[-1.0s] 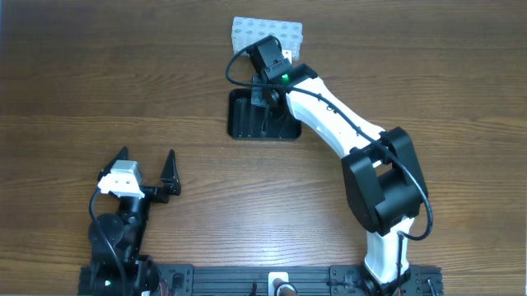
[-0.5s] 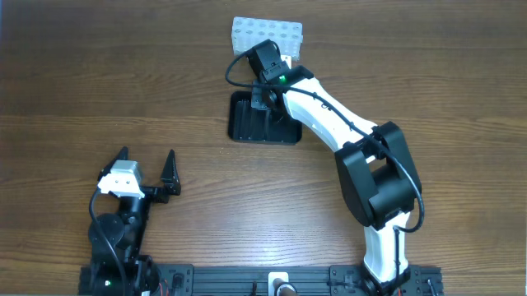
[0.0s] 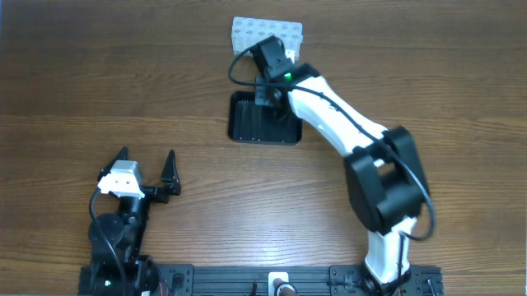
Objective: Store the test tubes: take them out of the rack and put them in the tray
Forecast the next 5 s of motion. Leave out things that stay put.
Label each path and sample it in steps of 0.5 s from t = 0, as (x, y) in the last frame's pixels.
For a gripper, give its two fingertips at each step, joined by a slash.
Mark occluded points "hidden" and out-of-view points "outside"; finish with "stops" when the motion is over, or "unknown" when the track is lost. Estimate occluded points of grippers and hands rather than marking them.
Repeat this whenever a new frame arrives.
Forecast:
robot's right gripper: (263, 92)/(281, 93) (381, 9)/(429, 16) (392, 103)/(443, 111) (375, 136)/(422, 142) (366, 144)/(411, 149) (373, 145)/(420, 150) (374, 148)/(420, 155) stops

